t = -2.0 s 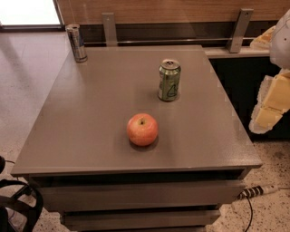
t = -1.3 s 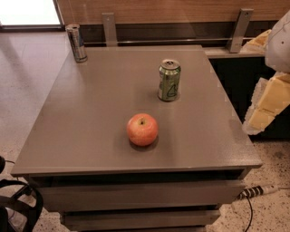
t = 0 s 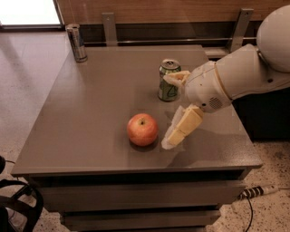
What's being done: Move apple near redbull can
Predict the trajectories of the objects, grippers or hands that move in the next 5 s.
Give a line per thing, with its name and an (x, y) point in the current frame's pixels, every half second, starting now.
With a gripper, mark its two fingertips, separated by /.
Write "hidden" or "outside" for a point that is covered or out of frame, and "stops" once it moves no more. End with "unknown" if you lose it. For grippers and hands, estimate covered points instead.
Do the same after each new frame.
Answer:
red apple: (142, 130) (142, 130) (142, 130) (142, 130) (142, 130) (141, 127) (140, 128) (140, 127) (133, 106) (124, 77) (122, 58)
robot gripper: (165, 146)/(164, 78) (155, 151)/(155, 85) (147, 154)/(148, 90) (145, 161)/(147, 95) (140, 156)/(143, 102) (135, 144)/(137, 111) (134, 144)/(135, 112) (133, 144)/(135, 112) (127, 122)/(129, 93) (118, 90)/(122, 65) (115, 68)/(119, 46)

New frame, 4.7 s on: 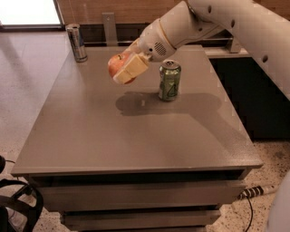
red apple: (122, 69) (122, 53) (122, 43) (123, 38) (125, 32) (122, 34) (116, 37) (112, 43) (106, 51) (104, 53) (104, 55)
robot gripper: (116, 80)/(120, 57) (114, 62)/(119, 41) (114, 52)/(119, 33) (115, 48)/(121, 28) (116, 43)/(122, 24) (114, 44)/(120, 25) (108, 47)/(114, 28) (104, 52)/(109, 34) (98, 60)/(103, 43) (96, 62)/(101, 45) (96, 63)/(101, 46)

